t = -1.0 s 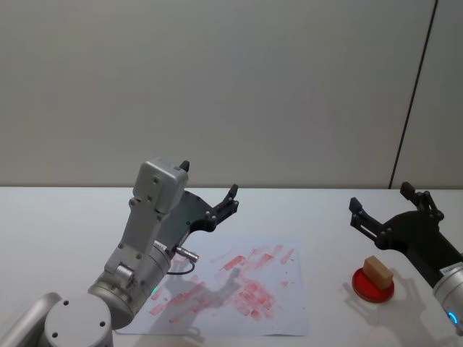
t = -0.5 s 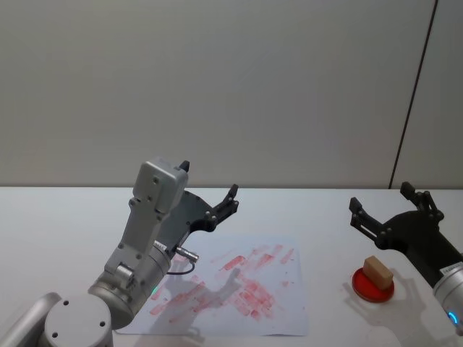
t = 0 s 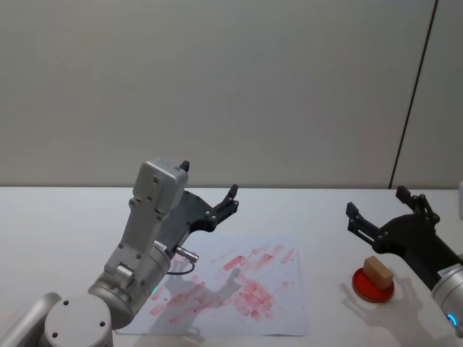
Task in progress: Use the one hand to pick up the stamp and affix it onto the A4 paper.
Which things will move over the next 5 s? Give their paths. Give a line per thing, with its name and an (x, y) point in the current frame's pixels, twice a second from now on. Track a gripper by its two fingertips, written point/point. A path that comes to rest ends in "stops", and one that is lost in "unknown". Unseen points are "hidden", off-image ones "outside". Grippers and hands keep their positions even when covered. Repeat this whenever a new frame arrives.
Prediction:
wooden stamp: (378, 273) (378, 273) (378, 273) (378, 273) (378, 273) (377, 272) (372, 262) (343, 245) (312, 251) (296, 270) (288, 285)
robot's right gripper: (352, 208)/(398, 192) (357, 233)/(401, 215) (362, 256)/(405, 238) (360, 269)/(401, 251) (362, 272)/(395, 258) (370, 269)/(384, 264) (367, 258)/(376, 254) (335, 241)/(344, 236) (304, 252)/(312, 246) (289, 270)/(297, 264) (280, 286)/(288, 279)

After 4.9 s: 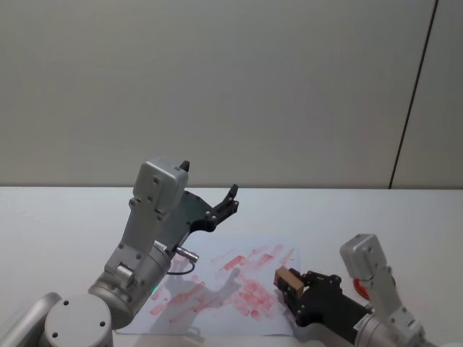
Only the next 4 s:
wooden stamp: (289, 283) (287, 289) (287, 290) (301, 277) (330, 273) (358, 269) (381, 268) (382, 273) (383, 273)
robot's right gripper: (282, 283)/(289, 276) (278, 293)/(286, 286) (278, 294)/(286, 287) (296, 267)/(305, 261) (342, 248)/(351, 242) (367, 253)/(376, 248) (376, 266)/(385, 261) (367, 272)/(389, 260) (358, 263)/(397, 243)

